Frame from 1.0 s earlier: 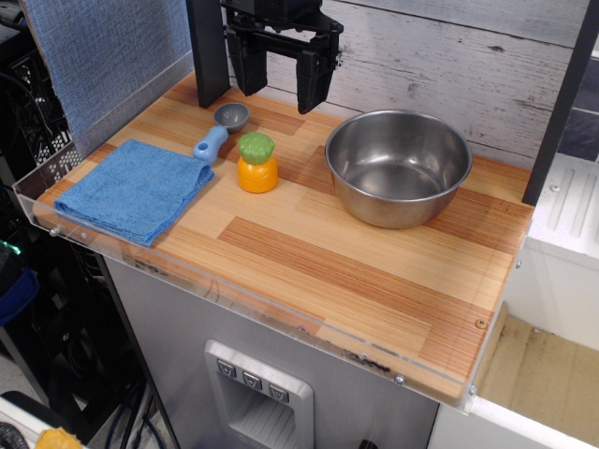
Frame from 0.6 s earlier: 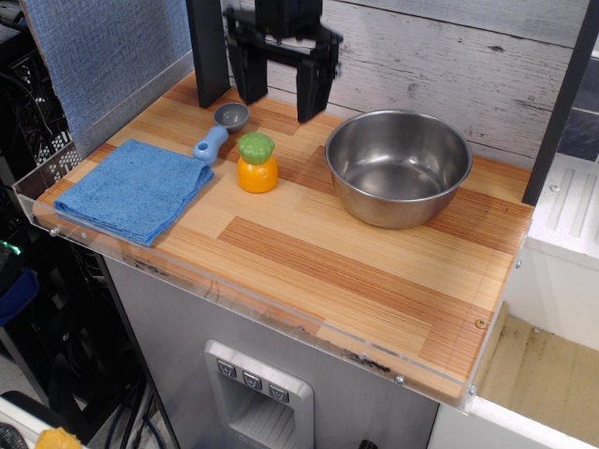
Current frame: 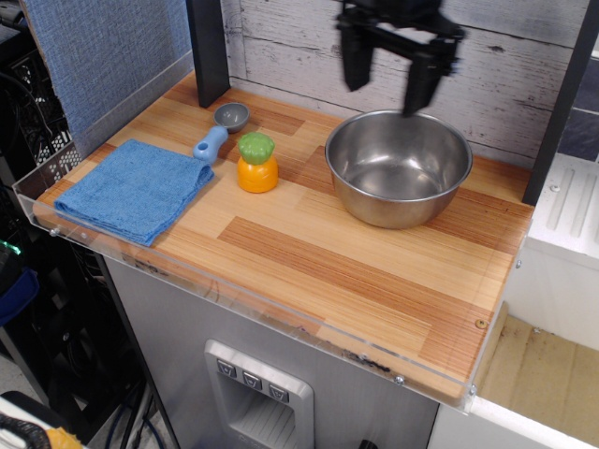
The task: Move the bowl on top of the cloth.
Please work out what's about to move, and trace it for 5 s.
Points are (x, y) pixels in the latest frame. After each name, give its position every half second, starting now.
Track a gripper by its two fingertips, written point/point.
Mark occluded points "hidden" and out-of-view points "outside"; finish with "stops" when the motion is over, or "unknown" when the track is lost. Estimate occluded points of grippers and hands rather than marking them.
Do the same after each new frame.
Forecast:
steel bowl: (398, 168) (398, 168) (398, 168) (398, 168) (389, 169) (363, 170) (329, 157) (293, 144) (285, 114) (235, 90) (177, 107)
orange toy carrot with green top: (257, 164) (257, 164) (257, 164) (257, 164) (257, 164) (257, 164) (254, 162) (245, 158) (241, 155) stops
black robot gripper: (357, 89)/(412, 114) (430, 125)/(485, 156) (425, 167)/(479, 198) (428, 196)/(471, 228) (419, 202)/(439, 226) (404, 196)/(416, 207) (363, 167)/(377, 177) (315, 126)/(330, 136) (299, 94)/(314, 101) (257, 69)/(270, 77) (199, 88)/(214, 97)

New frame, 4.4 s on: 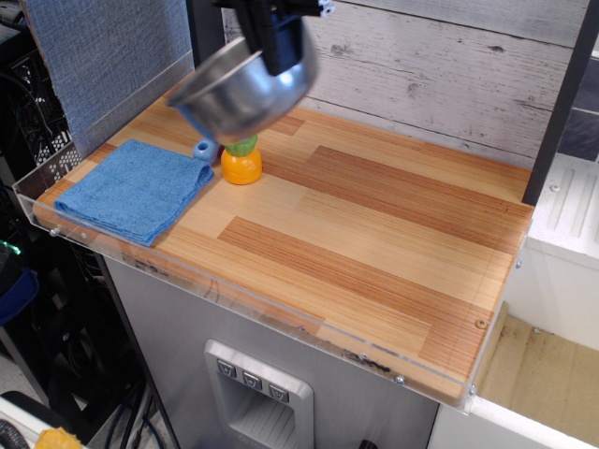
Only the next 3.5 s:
steel bowl: (247, 86) (189, 104) (131, 121) (104, 139) (98, 156) (120, 164) stops
black robot gripper: (269, 65)/(282, 73) (210, 84)/(225, 93) (152, 103)/(169, 113) (128, 122)/(144, 132) (125, 140)/(141, 151) (135, 123)/(171, 135) (158, 74)/(215, 89) (225, 71)/(290, 92)

